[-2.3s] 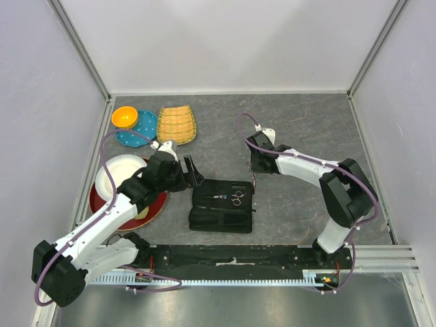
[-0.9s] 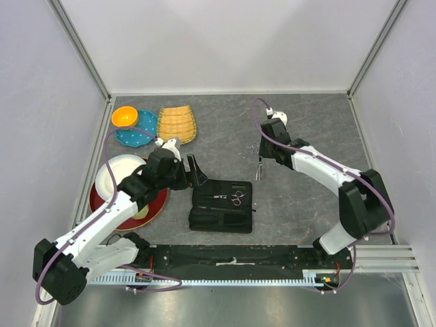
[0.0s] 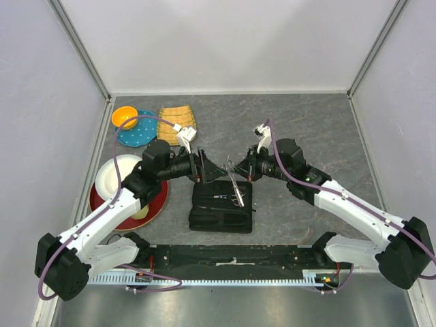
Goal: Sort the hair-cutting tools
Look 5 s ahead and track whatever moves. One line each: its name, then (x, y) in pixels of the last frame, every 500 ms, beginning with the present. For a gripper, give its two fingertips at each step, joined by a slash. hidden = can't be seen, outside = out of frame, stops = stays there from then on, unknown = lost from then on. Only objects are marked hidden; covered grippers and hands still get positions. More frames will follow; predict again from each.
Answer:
silver hair scissors: (234, 183) (229, 188) (228, 191) (226, 195) (227, 192) (227, 195) (220, 197) (217, 192) (219, 191) (221, 193) (209, 187)
robot's left gripper: (216, 168)/(227, 172) (218, 168)/(227, 172) (220, 169)/(226, 172) (216, 163)/(223, 163) (211, 169)/(221, 167) (217, 172)/(220, 171) (217, 173)/(217, 173) (214, 167)/(214, 167) (206, 171)/(217, 169) (215, 178)/(215, 178) (201, 174)/(201, 174)
robot's right gripper: (232, 169)/(232, 169) (225, 174)/(225, 174) (224, 176)/(224, 176) (222, 181)/(222, 181) (223, 177)/(223, 177) (222, 182)/(222, 182) (216, 185)/(229, 176) (213, 203)/(221, 193) (220, 199)/(220, 199) (223, 200)/(223, 200) (222, 194)/(235, 183)

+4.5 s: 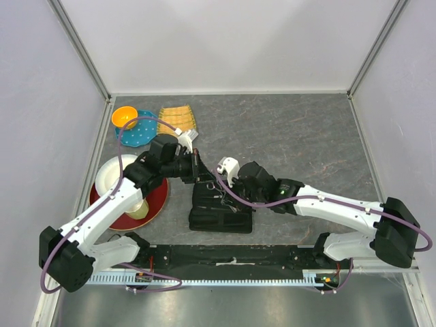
silver hair scissors: (221, 193) (207, 187) (196, 177) (194, 175) (197, 178) (206, 174) (215, 167) (222, 165) (225, 167) stops
black zippered tool case: (221, 206) (221, 206) (221, 206) (221, 206) (221, 206) (233, 199) (242, 194) stops
silver hair scissors: (228, 198) (228, 198) (228, 198) (228, 198) (228, 198) (241, 191) (250, 187) stops
robot's left gripper: (215, 179)/(215, 179) (196, 174)/(196, 174) (183, 170)/(183, 170) (182, 167)/(182, 167) (185, 171)/(185, 171) (193, 169)/(193, 169) (202, 159)/(202, 159) (210, 152)/(210, 152) (213, 157)/(213, 157) (214, 157)/(214, 157) (217, 156)/(217, 156)
robot's right gripper: (224, 200)/(224, 200) (224, 189)/(239, 179) (249, 188)/(256, 188) (250, 193)/(255, 193) (253, 192)/(253, 192) (265, 186)/(265, 186) (276, 189)/(282, 191) (276, 189)/(283, 191) (275, 191)/(277, 191) stops

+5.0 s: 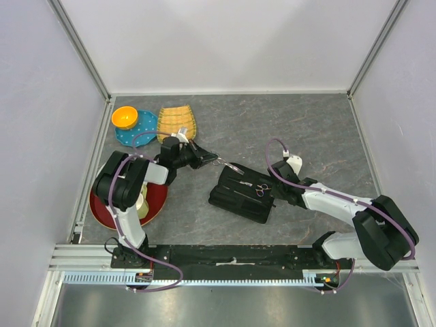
silver hair scissors: (228, 165) (232, 166) (232, 170) (232, 170) (232, 170) (233, 169) (239, 171) (243, 173) stops
robot's left gripper: (217, 156)/(217, 156) (222, 158)/(222, 158) (221, 168)/(226, 162) (215, 167)/(221, 163) (215, 171)/(219, 169) (219, 169)/(219, 169) (224, 170)/(224, 170) (230, 173)/(230, 173) (236, 175)/(236, 175) (234, 174)/(243, 170) (218, 158)/(229, 156)
robot's right gripper: (274, 191)/(276, 191) (274, 191)/(275, 191) (274, 191)/(275, 191) (274, 191)/(275, 191) (274, 191)/(275, 191) (275, 191)/(275, 191) (275, 191)/(275, 191) (275, 191)/(275, 191) (275, 191)/(275, 191) (271, 190)/(279, 192) (271, 170)/(281, 172)

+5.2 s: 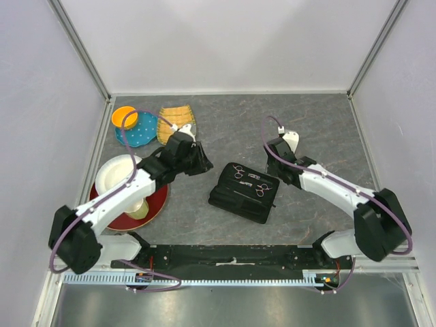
black zippered tool case: (244, 193) (244, 193) (245, 192) (249, 190) (248, 190) (249, 190) (249, 190) (250, 191) (252, 190) stops
robot's left gripper: (208, 166)/(212, 165) (193, 202)/(195, 202) (207, 211)/(210, 210) (218, 194)/(225, 193) (224, 186)/(234, 185) (227, 184)/(237, 183) (230, 183)/(240, 181) (222, 189)/(234, 186) (230, 184)/(240, 180) (234, 181)/(244, 177) (235, 181)/(245, 177)
robot's right gripper: (271, 167)/(280, 169) (273, 168)/(282, 169) (270, 170)/(279, 171) (266, 180)/(273, 181) (264, 176)/(277, 179) (253, 177)/(268, 175) (256, 192)/(259, 192) (255, 193)/(257, 194) (250, 190)/(257, 192) (254, 192)/(266, 192) (251, 220)/(260, 220)

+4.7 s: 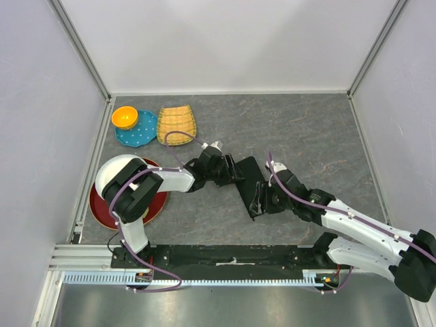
black zippered tool case: (253, 187) (254, 187) (255, 186) (254, 184) (253, 183) (253, 183) (253, 183) (254, 182) (238, 168) (224, 160) (223, 166)
robot's left gripper: (235, 181)/(245, 177) (235, 181)/(245, 177) (235, 181)/(245, 177) (236, 181)/(247, 177) (244, 185)/(251, 181) (249, 181)/(252, 180) (249, 181)/(252, 180) (250, 181)/(253, 179) (235, 168)/(238, 166) (218, 157)/(221, 156) (220, 166)/(222, 165)
robot's right gripper: (251, 207)/(262, 206) (251, 224)/(257, 224) (249, 219)/(253, 219) (250, 216)/(250, 216) (246, 213)/(246, 213) (246, 214)/(246, 214) (251, 219)/(251, 219) (256, 218)/(256, 218) (249, 203)/(249, 203) (241, 190)/(241, 190) (243, 177)/(243, 177)

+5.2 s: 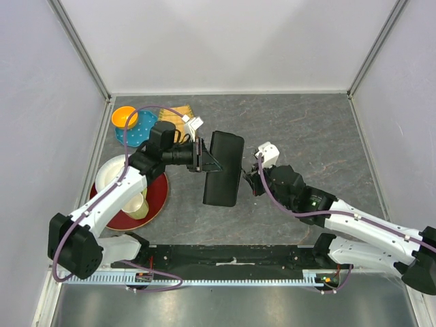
black zippered tool case: (223, 169) (223, 182) (230, 190) (238, 202) (245, 213) (247, 218) (246, 222) (243, 213) (242, 190) (247, 175) (251, 163)
robot's left gripper: (220, 168)/(222, 168) (221, 181)/(222, 182) (225, 188)/(226, 190) (234, 204)/(234, 207) (241, 216)/(241, 219) (244, 221)/(243, 224) (241, 226)/(241, 229) (239, 215)/(239, 218) (235, 185)/(237, 186) (253, 162)/(256, 162) (235, 158)/(251, 159)
robot's right gripper: (245, 174)/(245, 174) (251, 158)/(251, 158) (260, 160)/(260, 160) (265, 167)/(265, 167) (265, 174)/(265, 174) (258, 178)/(258, 178) (248, 182)/(248, 182) (262, 165)/(271, 153) (286, 149)/(308, 144) (274, 166)/(293, 165) (273, 167)/(297, 166)

